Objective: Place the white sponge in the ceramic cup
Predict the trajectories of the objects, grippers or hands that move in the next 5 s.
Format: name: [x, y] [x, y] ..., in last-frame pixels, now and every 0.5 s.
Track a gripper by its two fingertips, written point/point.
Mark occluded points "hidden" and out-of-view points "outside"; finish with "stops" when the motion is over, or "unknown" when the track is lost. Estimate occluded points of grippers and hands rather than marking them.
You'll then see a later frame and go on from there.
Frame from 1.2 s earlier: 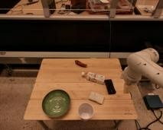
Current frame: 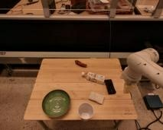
white sponge: [97, 98] [97, 98] [97, 98] [97, 98] [97, 98] [96, 98] [96, 98] [96, 98] [96, 94] [94, 93] [91, 99]
robot's right gripper: [125, 92]/[121, 77] [124, 91]/[120, 77] [109, 95]/[107, 79] [107, 97]/[105, 82] [99, 105]/[96, 90] [101, 104]/[99, 90] [100, 102]/[99, 89] [98, 100]/[98, 94] [100, 92]/[100, 91] [97, 90]/[97, 89] [94, 95]/[94, 93]

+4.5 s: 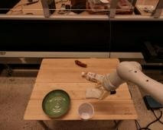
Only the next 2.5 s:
white sponge: [94, 93] [91, 99] [89, 102] [87, 105] [85, 106] [85, 106]
robot's right gripper: [97, 90]/[97, 89] [94, 95]/[94, 93] [91, 102]/[90, 101] [90, 109]/[85, 99] [92, 112]/[84, 96] [92, 112]/[85, 96]

